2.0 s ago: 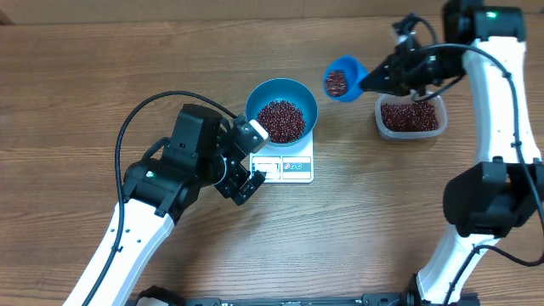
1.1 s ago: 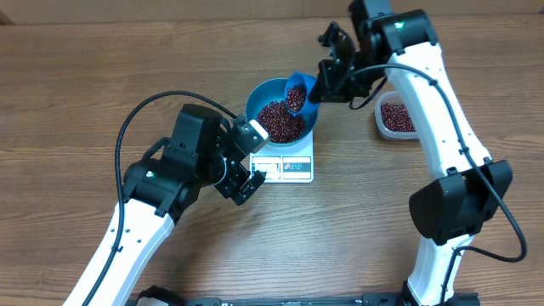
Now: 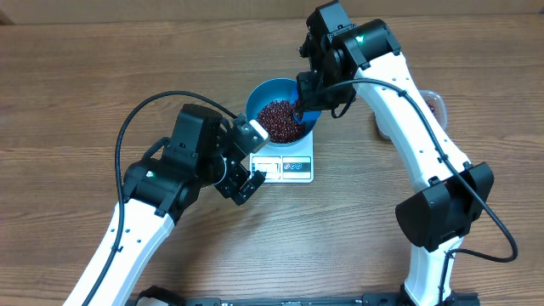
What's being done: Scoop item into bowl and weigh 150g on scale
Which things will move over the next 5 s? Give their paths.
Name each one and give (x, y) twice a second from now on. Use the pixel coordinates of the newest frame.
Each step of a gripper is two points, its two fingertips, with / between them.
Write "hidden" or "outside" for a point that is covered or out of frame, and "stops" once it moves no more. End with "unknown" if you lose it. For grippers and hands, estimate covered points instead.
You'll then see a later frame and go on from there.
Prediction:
blue plastic scoop: (307, 103) (307, 103) (303, 106) (298, 110) stops
robot's right gripper: (310, 106)/(310, 106) (309, 104)/(309, 104) (295, 111)/(295, 111) (296, 111)/(296, 111) (300, 110)/(300, 110) stops

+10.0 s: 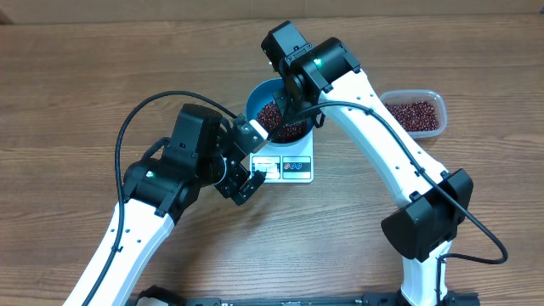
blue plastic scoop: (296, 106) (296, 106) (296, 106) (296, 106) (295, 107) (293, 108) (294, 103) (336, 92) (399, 86) (440, 92) (445, 94)
robot's right gripper: (302, 109)/(302, 109) (302, 109)/(302, 109) (302, 109)/(302, 109) (302, 109)/(302, 109) (301, 110)/(301, 110) (295, 113)/(295, 113) (303, 104)/(303, 104) (351, 82)/(351, 82) (414, 83)/(414, 83) (447, 95)/(447, 95) (451, 99)/(451, 99)

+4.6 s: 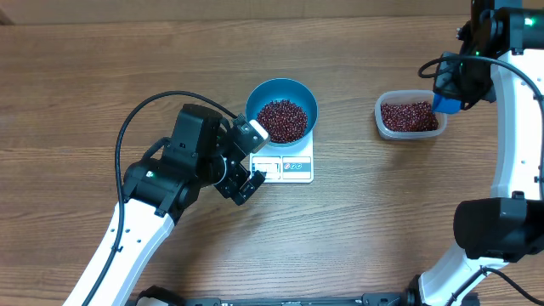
blue plastic scoop: (447, 94) (444, 94) (443, 93) (438, 92) (426, 93) (419, 94) (411, 100) (403, 103) (407, 103) (419, 106) (420, 111)
robot's right gripper: (449, 95)/(449, 95) (447, 98)/(447, 98) (442, 95)/(442, 95) (430, 91)/(430, 91) (424, 75)/(424, 75) (419, 82)/(419, 82) (415, 86)/(416, 88) (416, 87)/(416, 87) (429, 87)/(429, 87) (441, 86)/(441, 86) (435, 97)/(435, 97)

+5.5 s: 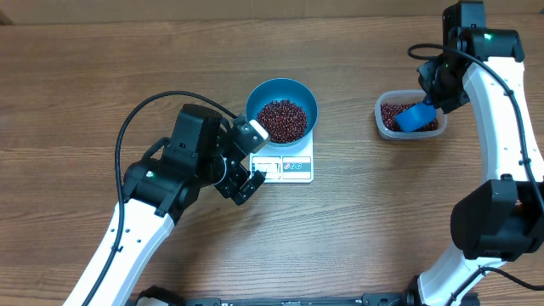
robot's right gripper: (430, 93)/(436, 101) (430, 97)/(436, 107) (427, 105)/(437, 117) (421, 113)/(443, 133) (422, 123)/(445, 143) (429, 124)/(450, 145) (428, 128)/(448, 150) (404, 123)/(425, 144) (395, 104)/(436, 127) (391, 88)/(438, 101) (392, 87)/(441, 99)

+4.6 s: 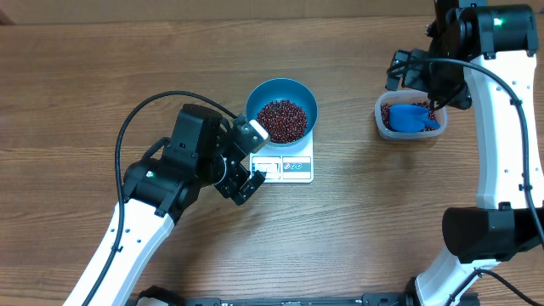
robot's right gripper: (392, 87)/(440, 99) (392, 87)/(441, 99) (392, 87)/(441, 99) (392, 87)/(441, 99) (392, 87)/(441, 99) (392, 87)/(441, 99) (392, 87)/(441, 99) (392, 87)/(441, 98) (392, 87)/(441, 98) (392, 87)/(441, 98) (381, 64)/(426, 77)

